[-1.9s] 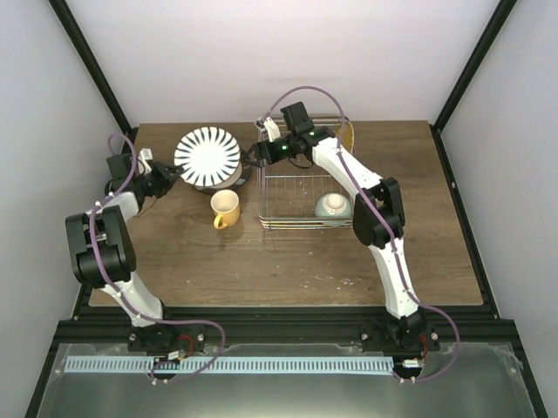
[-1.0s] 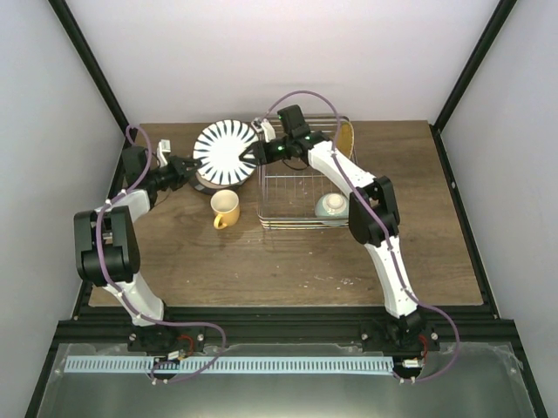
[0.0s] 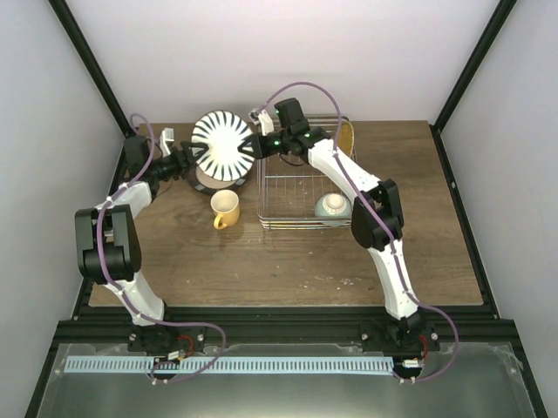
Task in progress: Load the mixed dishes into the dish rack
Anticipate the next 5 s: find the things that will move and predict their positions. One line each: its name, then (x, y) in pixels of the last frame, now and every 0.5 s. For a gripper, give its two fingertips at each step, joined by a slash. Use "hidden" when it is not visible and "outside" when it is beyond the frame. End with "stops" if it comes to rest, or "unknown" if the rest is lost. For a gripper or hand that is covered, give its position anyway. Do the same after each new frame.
white plate with dark stripes: (223, 146) (255, 132) (288, 130) (316, 130) (317, 140) (318, 150) stops
robot's left gripper: (201, 159)/(208, 147) (180, 161)/(192, 148) (178, 163)/(190, 150) (179, 164)/(191, 151) (180, 165)/(192, 152) (180, 166)/(193, 153) (180, 168)/(193, 155) (175, 170)/(190, 156) (179, 179)/(196, 164) (189, 180)/(204, 165) (196, 179)/(206, 167)
robot's right gripper: (241, 148)/(243, 148) (270, 130)/(272, 130) (299, 117)/(302, 117) (321, 127)/(324, 127) (323, 146)/(325, 146) (320, 154)/(323, 154) (315, 148)/(331, 148) (335, 104)/(357, 104) (330, 103)/(353, 103) (332, 106)/(354, 105) (331, 110)/(353, 109)

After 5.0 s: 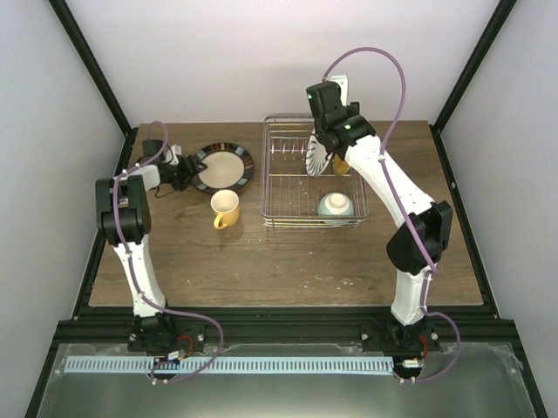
dark-rimmed beige plate: (221, 169) (228, 167) (225, 167) (211, 157) (210, 140) (217, 138) (230, 144) (234, 143) (236, 144) (253, 133) (270, 113)
robot's left gripper: (196, 179)/(207, 167) (204, 178)/(205, 177) (205, 179)/(205, 177) (188, 167)/(188, 166) (186, 148)/(186, 148) (192, 149)/(192, 148) (209, 154)/(209, 153) (210, 154)/(210, 153) (209, 159)/(214, 150) (190, 156)/(200, 144) (182, 154)/(193, 142)
robot's right gripper: (331, 110)/(353, 109) (330, 109)/(352, 109) (313, 115)/(335, 114) (276, 126)/(295, 124) (258, 141)/(279, 139) (248, 143)/(269, 141) (247, 144)/(259, 144) (254, 138)/(255, 138) (253, 138)/(254, 138) (267, 126)/(268, 126) (287, 107)/(289, 107)

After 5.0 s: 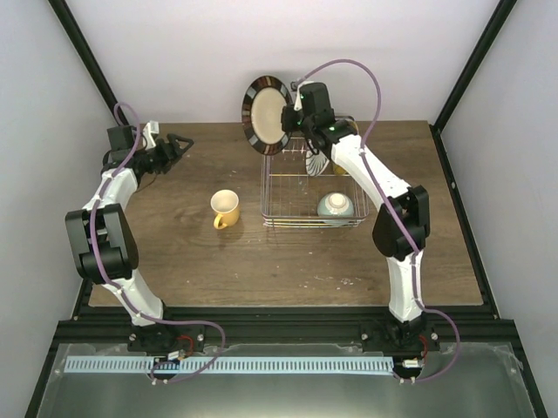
white plate with dark stripes: (320, 146) (320, 146) (320, 146) (320, 146) (320, 146) (320, 146) (320, 146) (319, 146) (316, 149) (313, 151) (310, 153)
dark-rimmed beige plate: (268, 115) (286, 106) (291, 122) (296, 137) (294, 140) (291, 141) (286, 144) (286, 144) (283, 147) (280, 151) (277, 154)
wire dish rack: (314, 171) (314, 171) (314, 171) (314, 171) (314, 171) (314, 171) (314, 171) (313, 172) (311, 175) (310, 178) (308, 180)
robot's left gripper: (182, 154)/(193, 142) (182, 155)/(193, 142) (183, 155)/(193, 142) (183, 156)/(194, 143) (183, 156)/(194, 143) (185, 157)/(196, 143) (187, 158)/(198, 145) (190, 159)/(201, 146) (192, 160)/(203, 147) (195, 160)/(206, 147) (197, 157)/(208, 145)
robot's right gripper: (286, 109)/(287, 109) (308, 99)/(310, 99) (310, 110)/(312, 110) (306, 124)/(307, 124) (303, 129)/(305, 129) (298, 131)/(300, 131) (295, 133)/(297, 133) (293, 135)/(295, 135) (287, 149)/(288, 148) (275, 161)/(291, 159) (282, 140)/(304, 138)

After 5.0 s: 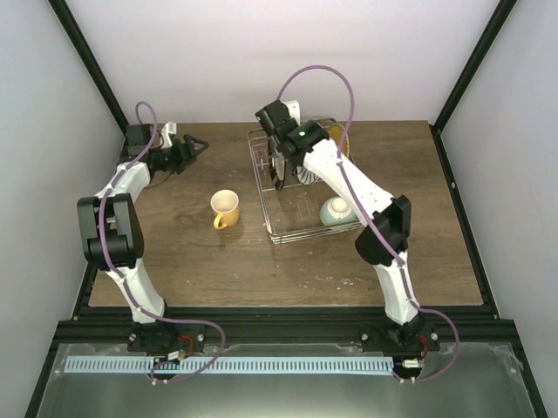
white plate with dark stripes: (310, 153) (310, 153) (310, 153) (310, 153) (312, 152) (318, 150) stops
dark-rimmed beige plate: (277, 154) (277, 154) (277, 154) (277, 154) (279, 153) (285, 148) (290, 146) stops
wire dish rack: (308, 180) (308, 180) (308, 180) (309, 180) (310, 179) (315, 176) stops
robot's left gripper: (197, 157)/(208, 145) (204, 144)/(222, 134) (211, 151)/(235, 148) (221, 156)/(245, 154) (229, 161)/(252, 159) (237, 155)/(259, 151) (241, 153)/(263, 148) (213, 132)/(242, 132) (185, 189)/(216, 190) (194, 203)/(221, 203) (206, 205)/(225, 205)
robot's right gripper: (283, 140)/(305, 137) (315, 92)/(355, 96) (326, 85)/(366, 89) (326, 90)/(366, 93) (328, 96)/(366, 99) (332, 101)/(370, 104) (327, 105)/(365, 107) (317, 107)/(355, 106) (310, 117)/(346, 115) stops

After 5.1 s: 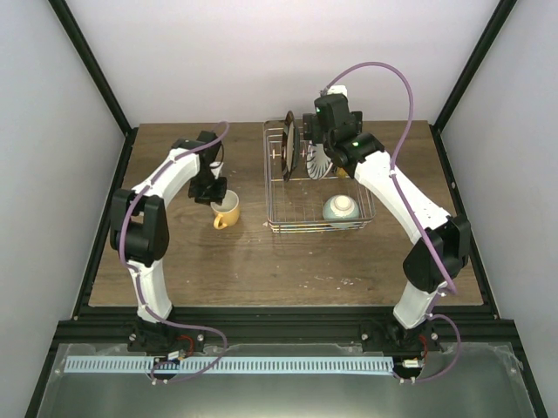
yellow mug: (225, 208) (225, 200) (227, 186) (240, 147) (253, 136) (262, 139) (266, 139) (267, 139) (268, 141) (270, 143) (283, 146)
robot's left gripper: (211, 204)/(221, 204) (216, 203)/(216, 203) (204, 183)/(205, 183) (221, 145)/(222, 145) (249, 128)/(248, 128) (254, 145)/(254, 145) (259, 144)/(259, 144) (262, 144)/(262, 144) (263, 148)/(263, 147) (266, 158)/(266, 154) (240, 157)/(241, 153)
robot's right gripper: (313, 118)/(349, 116) (314, 118)/(350, 116) (314, 125)/(348, 126) (293, 144)/(313, 146) (283, 152)/(292, 153) (281, 150)/(288, 151) (276, 152)/(279, 152) (275, 153)/(276, 153) (275, 156)/(276, 156) (278, 155)/(279, 156) (289, 148)/(291, 148)

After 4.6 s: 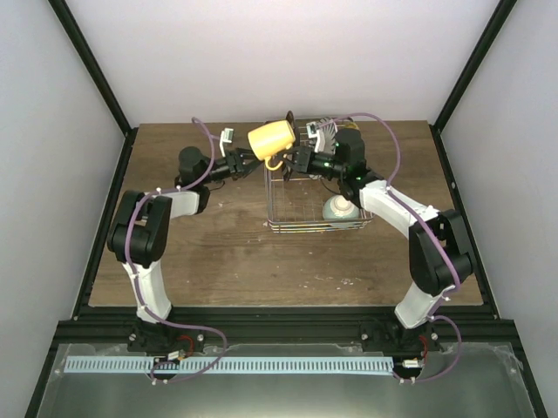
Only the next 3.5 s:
yellow mug: (271, 142) (287, 148) (300, 167) (305, 189) (300, 192) stops
robot's left gripper: (264, 159)/(264, 155) (226, 154)/(228, 150) (220, 155)/(222, 151) (219, 157)/(223, 153) (219, 159)/(223, 155) (218, 159)/(222, 155) (218, 160)/(222, 156) (202, 145)/(211, 141)
robot's right gripper: (280, 154)/(281, 154) (293, 149)/(295, 149) (314, 188)/(316, 188) (317, 198)/(319, 197) (309, 198)/(312, 197) (310, 204)/(313, 202) (302, 205)/(317, 195) (309, 157)/(342, 143)

